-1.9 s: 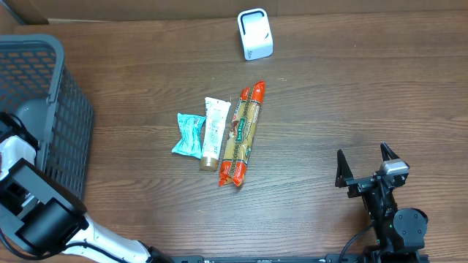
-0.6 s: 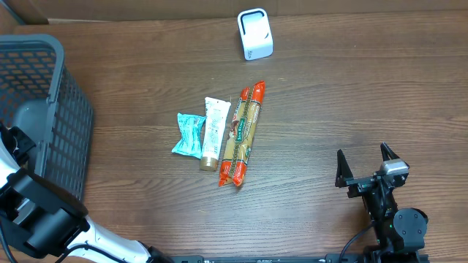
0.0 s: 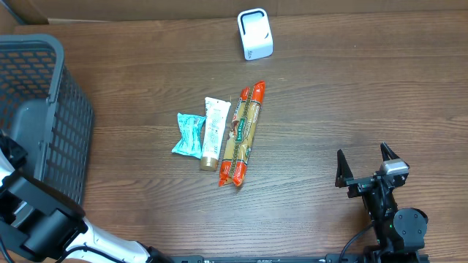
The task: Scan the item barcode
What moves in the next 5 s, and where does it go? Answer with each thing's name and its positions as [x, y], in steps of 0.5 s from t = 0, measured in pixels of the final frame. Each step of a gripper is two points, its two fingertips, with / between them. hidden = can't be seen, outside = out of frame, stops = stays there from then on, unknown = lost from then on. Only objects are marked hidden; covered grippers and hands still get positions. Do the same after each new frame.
orange-ended spaghetti pack: [243, 134] [243, 134] [243, 134] [243, 134] [243, 134] [243, 134] [243, 134] [249, 135] [260, 138] [266, 140] [272, 142]
white tube with gold cap: [214, 134] [214, 134] [214, 134] [214, 134] [214, 134] [214, 134] [214, 134] [222, 137] [237, 142] [242, 144] [247, 146]
small teal packet: [189, 135] [189, 135] [189, 135] [189, 135] [189, 135] [190, 135] [191, 136] [199, 139] [211, 144] [214, 146] [218, 148]
beige and brown snack pouch: hidden hidden hidden hidden [139, 29] hidden [164, 133] [176, 134] [185, 136] [181, 139] [177, 142]
left gripper: [7, 165]/[23, 159] [13, 168]/[29, 162] outside outside [144, 70]/[155, 72] [171, 107]/[181, 109] [173, 124]/[183, 127] [189, 131]/[199, 133] [202, 127]/[214, 128] [196, 116]/[214, 115] [190, 105]/[214, 103]

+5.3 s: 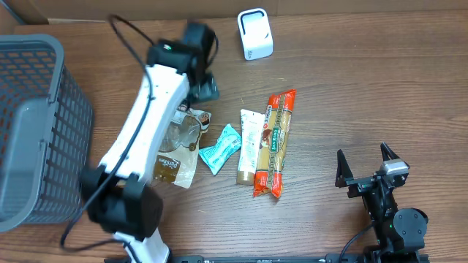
orange-ended spaghetti pack: [275, 143] [275, 143] [275, 143] [275, 143] [275, 143] [275, 143] [275, 143] [275, 143] [273, 143] [287, 144] [312, 139]
left gripper: [186, 99]/[214, 95] [205, 58]/[205, 89] [203, 77]/[202, 108] [178, 69]/[176, 101] [97, 79]/[97, 104] stops
right gripper: [340, 150]/[383, 143] [340, 150]/[383, 143] [336, 151]/[378, 142] [325, 159]/[363, 146] [320, 164]/[355, 148] [318, 147]/[352, 135] [299, 129]/[317, 125] [273, 139]/[289, 136] [266, 141]/[282, 139] [283, 136]/[297, 138] [300, 137]/[317, 139]

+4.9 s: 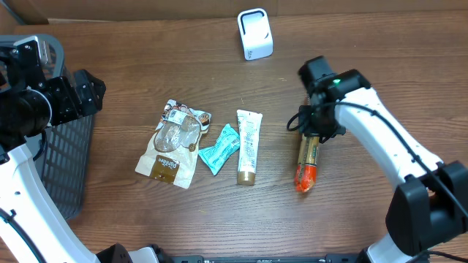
orange-ended spaghetti pack: [311, 140] [317, 135] [317, 135] [321, 136] [327, 136] [318, 137] [306, 138] [301, 140] [298, 139] [291, 137] [284, 136]
right gripper: [304, 134]/[320, 137] [281, 147]/[302, 148] [303, 127]/[328, 131] [312, 129]/[334, 133] [319, 137]/[336, 140] [299, 146]/[318, 147] [273, 151]/[295, 150] [284, 130]/[302, 127] [301, 116]/[315, 111] [294, 130]/[307, 126] [287, 144]/[298, 142]

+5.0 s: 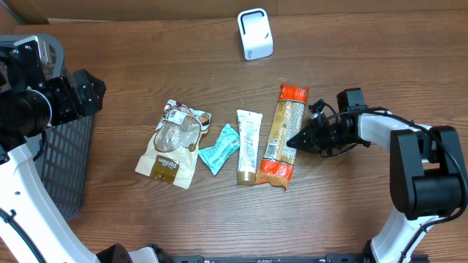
orange-ended spaghetti pack: [284, 136] [292, 144] [301, 152] [304, 155] [302, 155] [299, 153] [299, 152] [299, 152] [293, 150] [293, 157] [302, 131]
right gripper: [287, 144]/[298, 142] [285, 151]/[308, 147] [282, 157]/[317, 153] [283, 149]/[329, 148] [288, 152]/[321, 153] [287, 154]/[312, 153] [295, 141]/[312, 139] [290, 142]/[306, 142] [288, 147]/[302, 147] [290, 152]/[301, 152] [299, 129]/[307, 131]

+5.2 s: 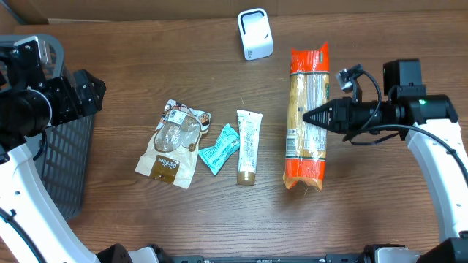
orange-ended spaghetti pack: [307, 118] [303, 69] [285, 53] [280, 33] [255, 28] [236, 25] [241, 30] [300, 44] [354, 87] [360, 116] [357, 121]
right gripper: [303, 117]/[310, 121] [296, 77]/[307, 82] [276, 54]/[290, 51] [270, 32]/[284, 31] [255, 27]/[263, 32] [244, 23]/[246, 33] [246, 29]/[245, 39] [299, 47]/[304, 55] [349, 89]/[359, 93] [358, 103]/[369, 102] [351, 81]/[369, 79]

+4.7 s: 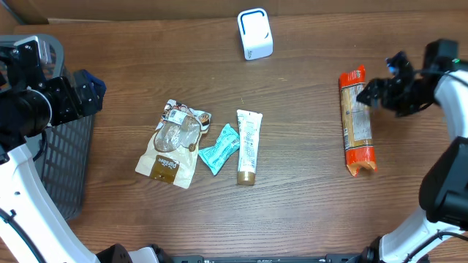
white tube with gold cap: [248, 147] [248, 147] [248, 147] [248, 147] [249, 147] [259, 142] [272, 131] [276, 122] [276, 122] [273, 124] [271, 125]
right gripper: [357, 98]/[370, 96] [323, 90]/[341, 87] [268, 118]/[285, 116] [237, 145]/[261, 145] [224, 162]/[256, 161] [247, 159]/[277, 159] [273, 134]/[301, 141] [272, 109]/[303, 124] [263, 115]/[290, 134] [268, 126]/[287, 136] [267, 133]/[285, 132]

